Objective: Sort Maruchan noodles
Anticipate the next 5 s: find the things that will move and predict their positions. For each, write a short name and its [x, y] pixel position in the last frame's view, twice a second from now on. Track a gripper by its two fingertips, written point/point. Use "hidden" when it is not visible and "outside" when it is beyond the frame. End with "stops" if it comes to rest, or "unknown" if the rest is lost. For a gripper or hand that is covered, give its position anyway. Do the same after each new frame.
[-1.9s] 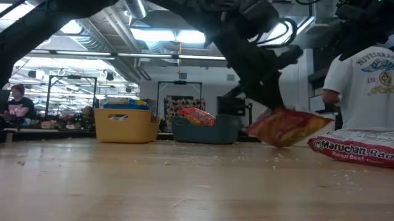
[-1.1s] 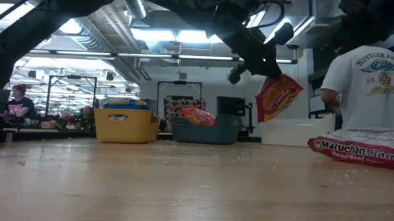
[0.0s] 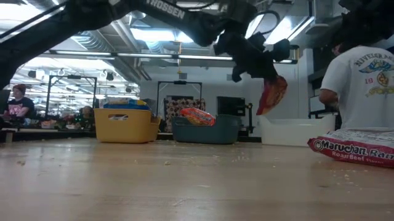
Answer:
red and yellow ramen packet: [273, 95] [278, 110] [288, 112] [292, 114] [294, 116] stops
robot's left gripper: [277, 75]/[277, 75] [281, 93]/[281, 93] [291, 96]/[295, 95] [315, 96]/[321, 90] [271, 22]/[274, 12] outside outside outside outside stops
robot's right gripper: [335, 46]/[343, 50] [335, 46]/[343, 50] [334, 44]/[341, 51] [332, 45]/[339, 52] [310, 82]/[313, 86] [288, 110]/[285, 107] [280, 111]/[282, 105] [279, 109]/[282, 104] [290, 115]/[290, 112] [293, 115]/[292, 107] [286, 105]/[284, 98]

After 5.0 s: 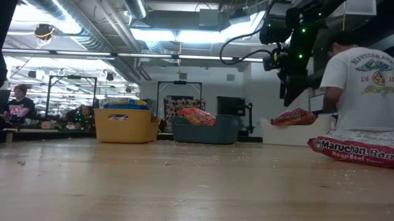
red and yellow ramen packet: [294, 118] [294, 118] [299, 118] [302, 119] stops
white plastic bin: [297, 131] [297, 131] [300, 131] [303, 131] [305, 131] stops
robot's left gripper: outside outside outside [198, 1]/outside [196, 7]/[198, 3] [195, 8]/[197, 5] [189, 12]/[191, 9] [189, 12]/[190, 9] [189, 13]/[190, 10] [188, 15]/[189, 13] [187, 18]/[188, 16]
robot's right gripper: [286, 105]/[284, 98] [294, 120]/[288, 111] [294, 119]/[294, 117] [296, 110]/[296, 109] [302, 106]/[302, 106] [302, 122]/[302, 118] [298, 107]/[302, 103] [325, 116]/[325, 115] [319, 109]/[319, 109] [335, 118]/[335, 118] [324, 115]/[324, 115]

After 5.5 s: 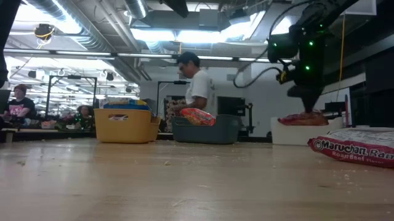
red and yellow ramen packet: [303, 120] [303, 119] [306, 119] [307, 121] [305, 121] [300, 120] [300, 120] [298, 122] stops
white plastic bin: [307, 131] [306, 131] [308, 131] [307, 131] [304, 131] [300, 131] stops
robot's left gripper: [187, 18]/[188, 16] [186, 18]/[187, 16] [185, 19]/[186, 17] [185, 19]/[186, 17] [185, 20]/[185, 18] [185, 20]/[185, 18] [193, 16]/[194, 13] [193, 17]/[195, 15] [201, 10]/[203, 7] [231, 0]/outside [295, 43]/[305, 23]
robot's right gripper: [312, 113]/[312, 113] [294, 114]/[294, 114] [298, 117]/[298, 117] [305, 126]/[305, 126] [299, 130]/[299, 130] [287, 117]/[287, 117] [314, 103]/[314, 103] [318, 123]/[318, 123] [303, 101]/[303, 101] [332, 39]/[333, 40] outside

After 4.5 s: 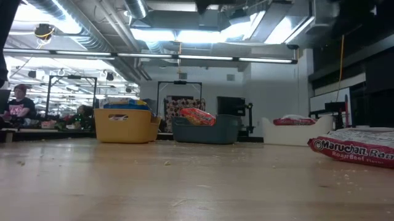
red roast beef ramen packet: [361, 147] [361, 147] [361, 147] [363, 148] [369, 149] [371, 148] [374, 137] [371, 113] [359, 84] [338, 67] [294, 86]
robot's left gripper: [231, 0]/outside [295, 43]/[305, 23] [335, 110]/[365, 99] [321, 140]/[353, 131] [332, 165]/[359, 151] [349, 155]/[352, 153] [358, 128]/[358, 128] [362, 97]/[362, 97] [349, 68]/[349, 68] [320, 49]/[320, 49] [282, 73]/[282, 73]
robot's right gripper: [332, 39]/[333, 40] outside outside outside outside outside outside outside outside outside outside

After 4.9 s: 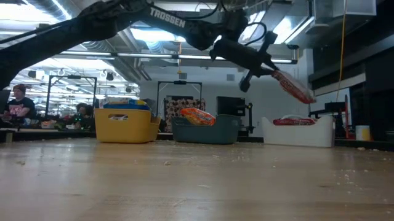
red roast beef ramen packet: [294, 87] [293, 79] [292, 76] [298, 97] [301, 105] [303, 109] stops
robot's left gripper: [284, 71]/[284, 71] [281, 67]/[281, 67] [282, 62]/[282, 62] [280, 82]/[280, 82] [288, 94]/[288, 94] [291, 99]/[291, 99] [288, 100]/[289, 97] [279, 99]/[284, 89] [273, 51]/[273, 40] outside outside
robot's right gripper: outside outside outside outside outside outside outside outside [373, 0]/[376, 11] outside/[357, 5] outside/[335, 15]

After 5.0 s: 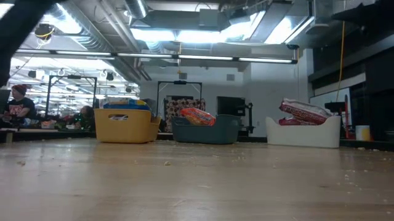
robot's left gripper: outside outside outside [97, 0]/outside [98, 22]/[86, 3] [102, 38]/[95, 22] [102, 52]/[96, 38] [99, 51]/[90, 36] stops
robot's right gripper: outside/[335, 15] [341, 8]/[335, 25] [324, 23]/[320, 39] [324, 24]/[315, 42] [320, 40]/[309, 58] [310, 67]/[305, 82] [307, 76]/[304, 89] stops

